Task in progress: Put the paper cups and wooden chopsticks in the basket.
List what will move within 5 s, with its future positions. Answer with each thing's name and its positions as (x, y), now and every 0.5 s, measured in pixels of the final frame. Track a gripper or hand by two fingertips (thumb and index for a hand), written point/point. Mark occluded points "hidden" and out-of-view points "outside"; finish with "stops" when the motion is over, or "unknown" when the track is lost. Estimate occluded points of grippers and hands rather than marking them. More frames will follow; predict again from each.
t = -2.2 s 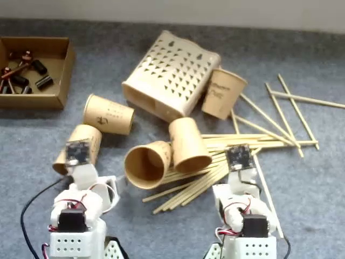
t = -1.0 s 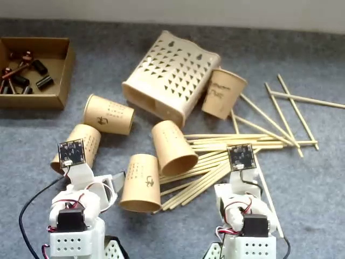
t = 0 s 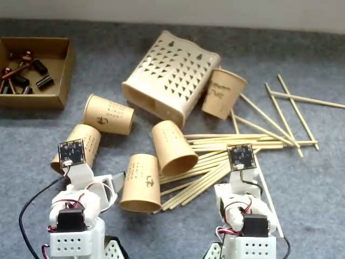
right gripper: (232, 180)/(239, 180) (232, 180)/(239, 180) (236, 179)/(243, 179) (243, 172)/(250, 172) (254, 161)/(262, 162) (258, 149)/(267, 149) (249, 129)/(258, 129) (244, 96)/(252, 96) (231, 66)/(240, 67) (216, 58)/(226, 58) (210, 57)/(223, 57)
human hand: outside outside outside outside outside outside outside outside outside (226, 244)/(227, 232) (209, 236)/(214, 218)

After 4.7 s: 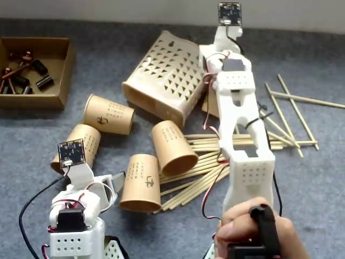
beige plastic basket: (171, 77) (171, 78) (168, 85) (165, 91) (162, 96) (161, 99) (161, 99) (162, 99) (163, 98) (164, 100) (164, 101)
brown paper cup: (108, 115) (108, 115) (108, 115) (108, 115) (105, 115) (103, 114) (102, 114) stops
brown paper cup: (141, 183) (141, 183) (140, 187) (139, 190) (139, 192) stops
brown paper cup: (174, 148) (174, 148) (171, 151) (168, 153) (166, 155) (166, 155) (166, 155) (167, 155) (170, 154) stops
brown paper cup: (223, 93) (223, 93) (229, 101) (236, 110) (241, 118) (236, 114) stops
right gripper: (213, 56)/(224, 56) (208, 57)/(222, 57) (208, 69)/(221, 67) (207, 80)/(220, 78) (206, 89)/(218, 85) (200, 103)/(211, 99) (212, 100)/(223, 97) (218, 99)/(229, 97) (225, 97)/(235, 96) (225, 100)/(234, 99) (223, 104)/(232, 102)
human hand: (218, 235)/(223, 217) (204, 236)/(209, 218) outside outside outside outside outside outside outside outside outside

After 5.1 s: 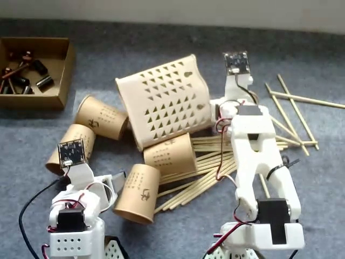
beige plastic basket: (164, 101) (152, 105) (152, 98) (152, 98) (151, 98) (135, 104) (125, 108) stops
brown paper cup: (101, 117) (89, 120) (88, 120) (88, 120) (86, 120) (66, 110) (57, 110) stops
brown paper cup: (71, 150) (54, 149) (53, 149) (53, 149) (53, 149) (35, 139) (23, 136) stops
brown paper cup: (139, 194) (139, 197) (139, 197) (139, 197) (139, 197) (139, 198) (142, 206) stops
brown paper cup: (171, 155) (171, 161) (170, 155) (170, 155) (170, 155) (169, 164) (169, 169) (169, 169) (171, 171) stops
brown paper cup: (236, 112) (238, 113) (237, 113) (235, 113) (226, 109) (214, 121) (219, 122) (214, 122) (208, 122) (220, 124) (219, 124)
right gripper: (222, 105)/(232, 103) (197, 115)/(207, 112) (206, 120)/(216, 118) (210, 111)/(220, 108) (197, 115)/(205, 110) (172, 120)/(178, 112) (163, 117)/(169, 108) (164, 115)/(169, 103) (183, 129)/(196, 107) (207, 126)/(229, 114) (209, 128)/(230, 115)

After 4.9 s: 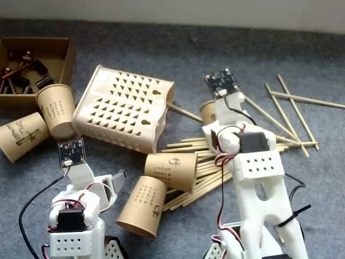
beige plastic basket: (124, 108) (124, 108) (124, 108) (121, 108) (117, 108) (115, 109) (124, 116) (143, 110) (165, 101) (191, 89) (205, 81)
brown paper cup: (143, 206) (143, 206) (143, 206) (143, 207) (149, 209) (157, 213) (155, 213) (146, 212) stops
brown paper cup: (221, 124) (209, 124) (210, 125) (211, 126) (211, 126) (211, 126) (212, 127) (237, 137) (279, 184) (291, 227) (291, 243)
right gripper: (215, 127)/(237, 116) (187, 129)/(203, 110) (166, 125)/(176, 102) (154, 124)/(160, 102) (146, 122)/(149, 104) (146, 119)/(148, 107) (155, 119)/(159, 111) (167, 103)/(172, 95) (170, 84)/(175, 76) (192, 66)/(201, 55) (204, 60)/(217, 43)

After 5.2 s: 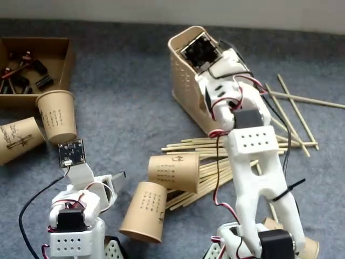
beige plastic basket: (206, 80) (206, 80) (206, 80) (204, 81) (194, 87) (183, 93) (171, 97) (157, 92) (160, 97) (154, 99) (149, 101)
right gripper: (205, 60)/(220, 41) (210, 77)/(228, 63) (202, 88)/(220, 76) (193, 83)/(211, 72) (183, 89)/(198, 77) (173, 95)/(184, 82) (160, 99)/(168, 87) (143, 100)/(149, 91) (145, 102)/(154, 87) (148, 100)/(162, 87) (151, 98)/(170, 86)

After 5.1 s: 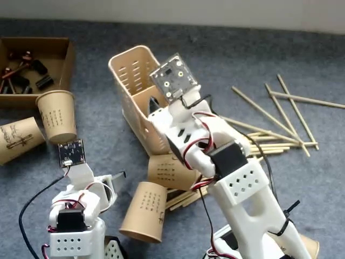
brown paper cup: (145, 212) (145, 212) (145, 212) (151, 214) (164, 218) (149, 213) (144, 212) (152, 215) (156, 217) (154, 217) (151, 215)
left gripper: (73, 177)/(124, 173) (73, 177)/(124, 173) (78, 177)/(129, 174) (92, 177)/(141, 182) (106, 178)/(153, 192) (89, 156)/(130, 169) (66, 122)/(105, 129) (46, 88)/(86, 89) (47, 67)/(93, 66) (72, 59)/(120, 58) (89, 62)/(128, 69)
right gripper: (152, 97)/(171, 86) (182, 129)/(198, 121) (219, 148)/(230, 145) (230, 156)/(239, 156) (231, 154)/(239, 155) stops

